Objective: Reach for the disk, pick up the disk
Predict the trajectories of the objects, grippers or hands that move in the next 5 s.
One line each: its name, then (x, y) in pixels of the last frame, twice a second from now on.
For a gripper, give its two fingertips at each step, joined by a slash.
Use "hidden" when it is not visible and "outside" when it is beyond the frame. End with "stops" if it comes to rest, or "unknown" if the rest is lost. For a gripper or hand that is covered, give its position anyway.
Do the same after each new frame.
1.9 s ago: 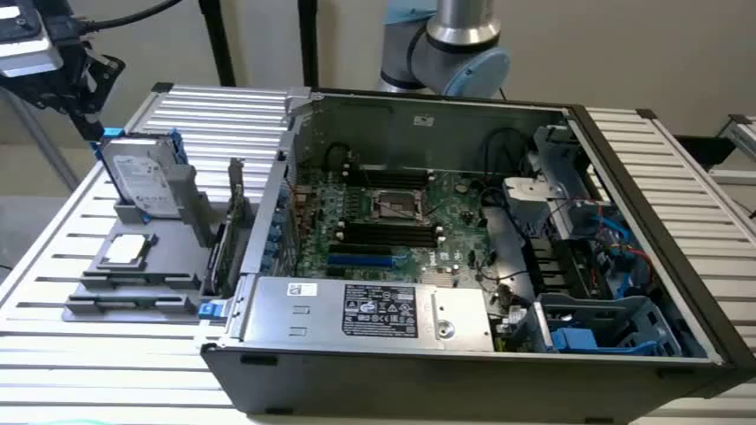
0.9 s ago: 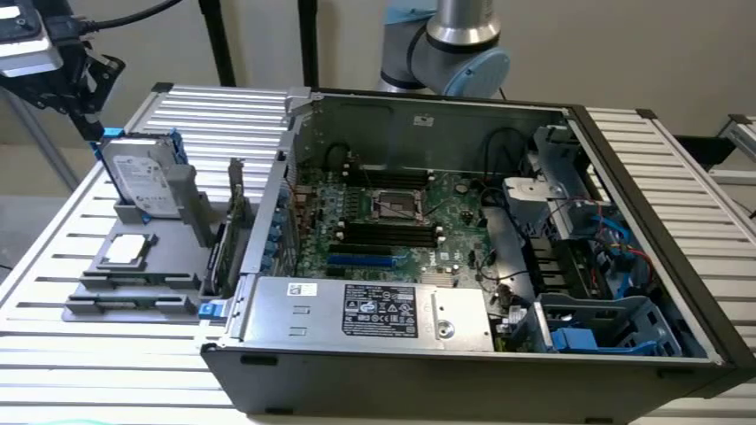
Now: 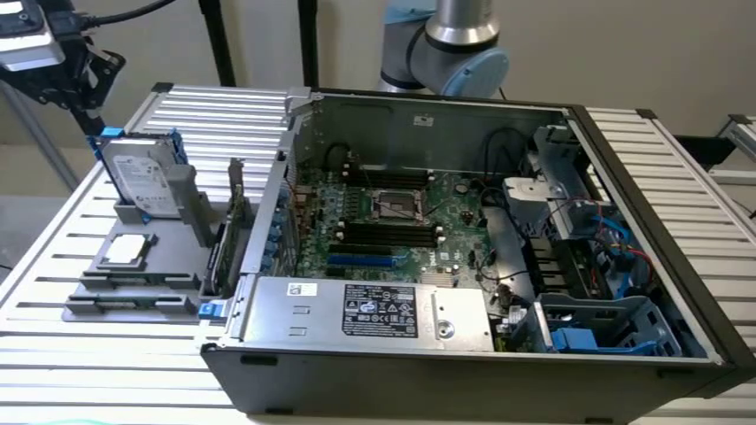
robot gripper: (91, 135)/(99, 133) (90, 127)/(99, 125) (90, 120)/(99, 117) (93, 116)/(102, 114) stops

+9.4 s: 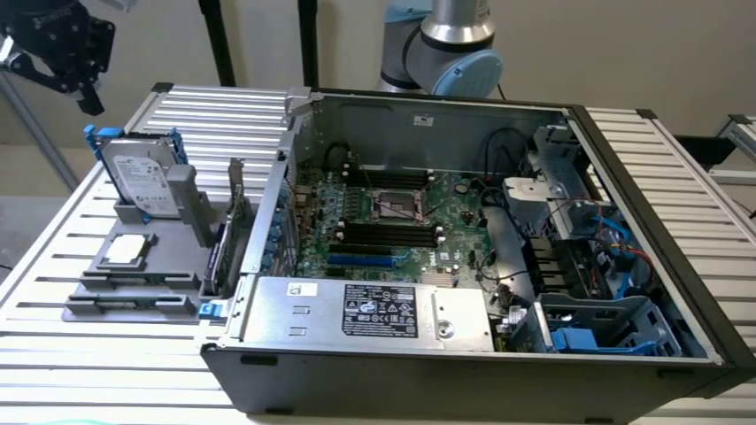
robot gripper: (90, 114)/(97, 111) (90, 114)/(97, 111) (90, 114)/(96, 111) (90, 114)/(96, 111) (90, 114)/(96, 111) (90, 114)/(96, 110) (91, 114)/(96, 110) (90, 115)/(97, 108) (87, 118)/(99, 105) (87, 124)/(103, 104) (90, 130)/(105, 109)

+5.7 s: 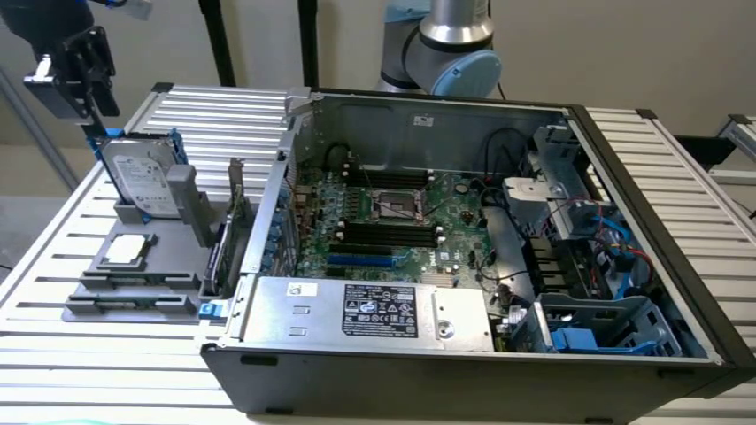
robot gripper: (94, 137)/(109, 117) (98, 143)/(112, 122) (102, 149)/(116, 127) (105, 155)/(119, 132) (107, 160)/(121, 137) (110, 165)/(123, 143) (112, 169)/(125, 147) stops

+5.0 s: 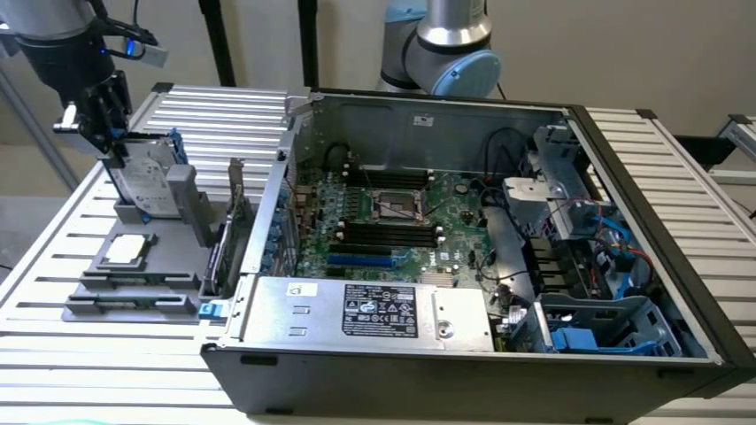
hard disk in blue caddy: (144, 175) (144, 175) (144, 175) (144, 175) (144, 175) (144, 173) (143, 171) (143, 169) (142, 168) (140, 163) (137, 156)
robot gripper: (115, 169)/(124, 152) (116, 168)/(123, 155) (115, 168)/(122, 156) (114, 169)/(121, 157) (114, 170)/(121, 158) (113, 168)/(120, 156) (111, 166)/(119, 154) (110, 164)/(117, 152) (109, 162)/(116, 150) (107, 157)/(114, 145) (102, 148)/(109, 136)

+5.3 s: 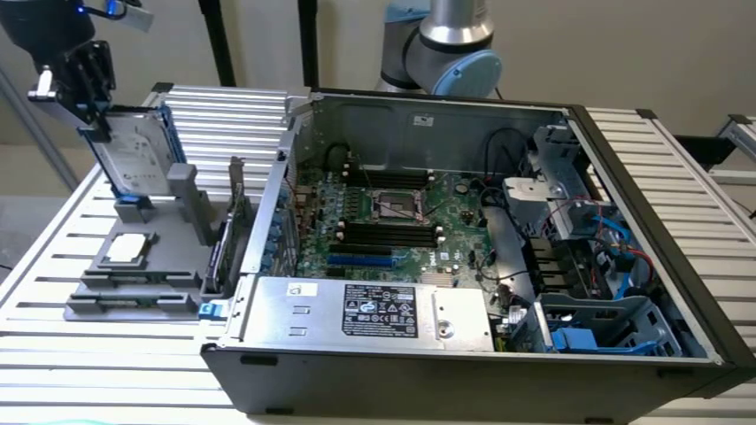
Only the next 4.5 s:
hard disk in blue caddy: (135, 151) (129, 138) (126, 124) (133, 109) (143, 94) (154, 79) (164, 62) (180, 46) (197, 29) (217, 19)
robot gripper: (99, 143)/(106, 131) (92, 127)/(100, 115) (87, 112)/(95, 100) (92, 96)/(101, 84) (103, 80)/(111, 68) (114, 63)/(121, 51) (125, 44)/(132, 32) (139, 23)/(146, 14) (155, 2)/(162, 0) outside

